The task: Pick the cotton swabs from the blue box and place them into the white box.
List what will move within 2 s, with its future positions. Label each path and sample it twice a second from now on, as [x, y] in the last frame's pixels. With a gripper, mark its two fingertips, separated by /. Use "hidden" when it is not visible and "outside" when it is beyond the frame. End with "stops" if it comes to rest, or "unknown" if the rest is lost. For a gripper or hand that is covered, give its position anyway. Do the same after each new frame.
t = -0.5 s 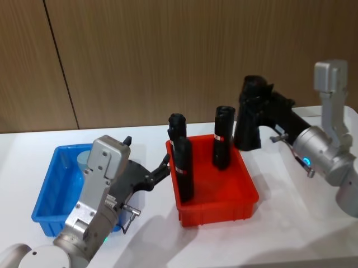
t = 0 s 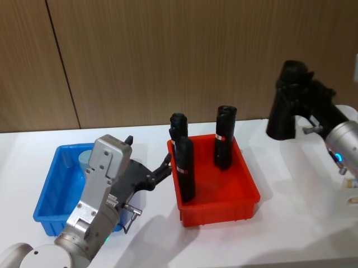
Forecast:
black plastic bag roll: [288, 100] [327, 100] [330, 143] [328, 159] [326, 162]
robot's right gripper: [278, 80]/[295, 76] [317, 79]/[337, 75] [333, 86]/outside [335, 89]/outside [337, 88]/outside

